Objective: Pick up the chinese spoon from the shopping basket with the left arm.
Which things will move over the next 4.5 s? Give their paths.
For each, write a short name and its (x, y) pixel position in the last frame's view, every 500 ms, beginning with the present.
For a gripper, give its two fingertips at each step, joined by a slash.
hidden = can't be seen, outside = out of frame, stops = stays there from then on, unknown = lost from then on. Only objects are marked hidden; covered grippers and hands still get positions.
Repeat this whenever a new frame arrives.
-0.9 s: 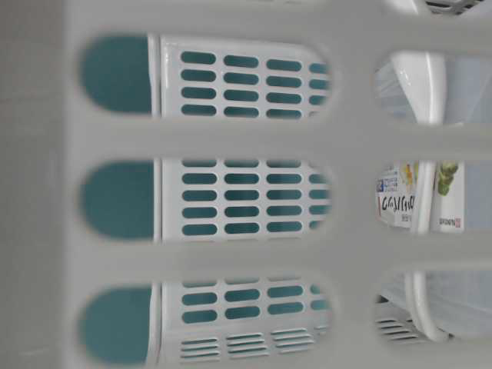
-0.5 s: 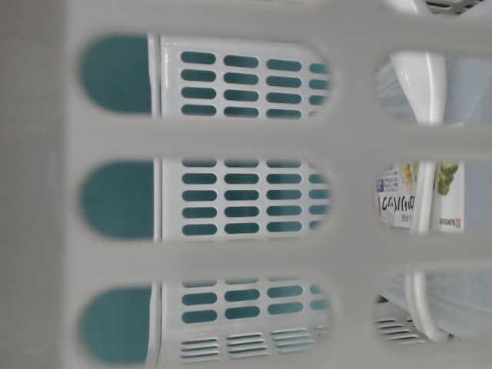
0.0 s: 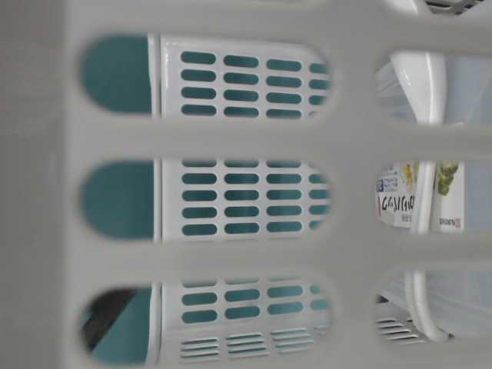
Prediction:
white chinese spoon: (421, 146) (421, 146) (386, 147) (328, 149) (159, 150) hidden hidden hidden hidden hidden
black robot gripper: (151, 274)/(127, 265) (294, 210)/(279, 197) (337, 178)/(327, 164) (315, 168)/(309, 154) (167, 155)/(162, 142) outside outside outside outside outside

